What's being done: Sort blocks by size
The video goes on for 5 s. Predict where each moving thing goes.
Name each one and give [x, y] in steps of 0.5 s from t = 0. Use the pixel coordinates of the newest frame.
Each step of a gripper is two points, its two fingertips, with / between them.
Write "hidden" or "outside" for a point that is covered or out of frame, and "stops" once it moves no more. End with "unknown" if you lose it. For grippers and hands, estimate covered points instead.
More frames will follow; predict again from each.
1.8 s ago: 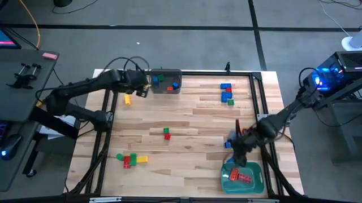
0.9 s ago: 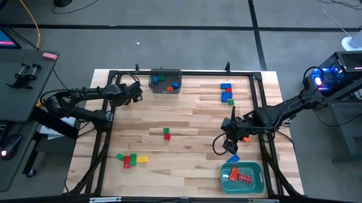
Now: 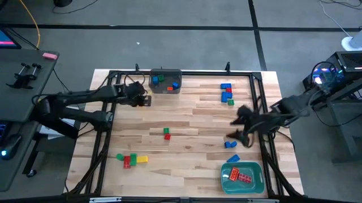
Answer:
yellow-orange long brick: hidden [211, 148] [222, 162] [231, 174] [228, 174] stops
small green brick: [166, 130] hidden [166, 130] [166, 130] [166, 130] hidden hidden hidden hidden hidden [159, 83]
robot's left gripper: [143, 102]/[144, 102] [185, 127]/[186, 129] [224, 170]/[223, 171] [239, 169]/[238, 175] [219, 144]/[219, 154] [170, 131]/[178, 133] [162, 126]/[170, 127] [161, 129]/[169, 131] [162, 129]/[167, 131] [163, 100]/[166, 101] [155, 79]/[160, 81]
robot's right gripper: [226, 133]/[230, 123] [222, 111]/[227, 101] [215, 107]/[220, 99] [216, 101]/[223, 94] [216, 107]/[221, 97] [219, 108]/[224, 97] [218, 108]/[223, 98] [218, 108]/[224, 98] [219, 109]/[224, 98] [218, 108]/[224, 99] [212, 111]/[219, 103]

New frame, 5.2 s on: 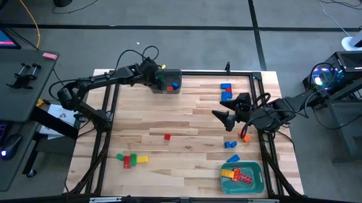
large green brick: [133, 160] [133, 160] [133, 160] [133, 160] [133, 160] [134, 156] [136, 148] [138, 143] hidden hidden [154, 103]
robot's left gripper: [156, 81]/[164, 84] [153, 130]/[155, 141] [133, 150]/[134, 162] [132, 154]/[132, 166] [133, 153]/[132, 164] [137, 147]/[136, 158] [137, 137]/[139, 148] [133, 141]/[142, 143] [133, 138]/[142, 139] [144, 123]/[146, 123] [159, 82]/[161, 82]

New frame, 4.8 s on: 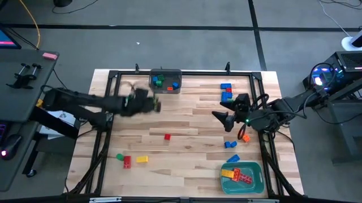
large green brick: [154, 103] hidden hidden hidden [170, 84] [180, 107] [202, 143] [225, 167] [228, 175] [230, 181] [231, 182]
robot's left gripper: [153, 98]/[155, 98] [161, 71]/[163, 71] [161, 70]/[164, 71] [161, 70]/[164, 71] [162, 73]/[164, 74] [184, 102]/[185, 103] [208, 141]/[207, 143] [232, 167]/[231, 170] [237, 172]/[237, 178] [226, 161]/[224, 170] [172, 140]/[174, 148]

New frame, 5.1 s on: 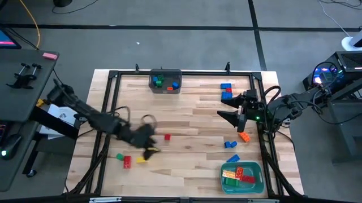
green cylinder block: [120, 157] hidden hidden hidden hidden hidden [206, 147] [228, 164] [231, 175] [239, 175] [244, 169]
robot's left gripper: [157, 143]/[160, 150] [114, 150]/[121, 155] [116, 154]/[122, 160] [116, 154]/[122, 159] [119, 156]/[121, 158] [144, 134]/[146, 136] [205, 144]/[205, 146] [233, 164]/[233, 167] [234, 163]/[233, 171] [208, 137]/[207, 146] [172, 135]/[171, 144]

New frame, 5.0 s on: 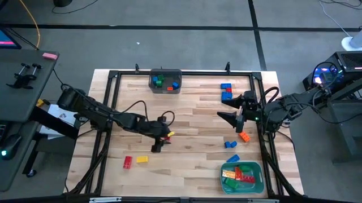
small red cube: [167, 136] [167, 136] [166, 113] [165, 90] [157, 86] stops
long red brick: [127, 162] [127, 162] [127, 162] [127, 162] [127, 162] [127, 162] [127, 162] [127, 162] [134, 160] [152, 150] [193, 148]
robot's left gripper: [172, 135]/[171, 144] [170, 134]/[169, 142] [170, 136]/[170, 141] [169, 89]/[171, 91] [162, 76]/[168, 80] [159, 116]/[162, 123] [124, 156]/[131, 160] [122, 164]/[131, 167] [127, 164]/[130, 165] [146, 148]/[147, 150] [194, 151]/[194, 153]
robot's right gripper: [217, 113]/[221, 102] [217, 111]/[222, 101] [217, 110]/[222, 100] [217, 109]/[222, 100] [211, 110]/[217, 101] [210, 116]/[216, 106] [207, 121]/[212, 111] [205, 123]/[211, 112] [206, 123]/[211, 112] [203, 123]/[206, 112] [205, 116]/[205, 104]

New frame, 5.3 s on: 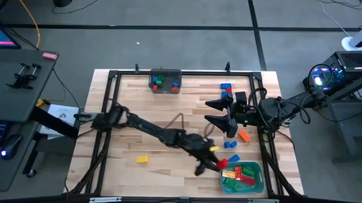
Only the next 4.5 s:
long red brick: [221, 165] [225, 172] [227, 175] stops
long orange brick: [244, 136] [244, 136] [244, 136] [244, 136] [244, 136] [244, 136] [240, 137] [239, 137] stops
robot's left gripper: [220, 165]/[219, 168] [229, 167]/[228, 175] [211, 141]/[210, 150] [173, 116]/[174, 121] [169, 112]/[169, 117] [169, 112]/[170, 118] [169, 113]/[168, 119] [168, 113]/[168, 118] [168, 116]/[165, 121] [158, 112]/[150, 116]
robot's right gripper: [205, 116]/[205, 104] [205, 115]/[205, 103] [215, 107]/[217, 95] [223, 125]/[233, 118] [238, 134]/[249, 130] [239, 137]/[250, 132] [227, 138]/[237, 132] [231, 134]/[239, 125] [243, 146]/[247, 134] [240, 141]/[242, 130]

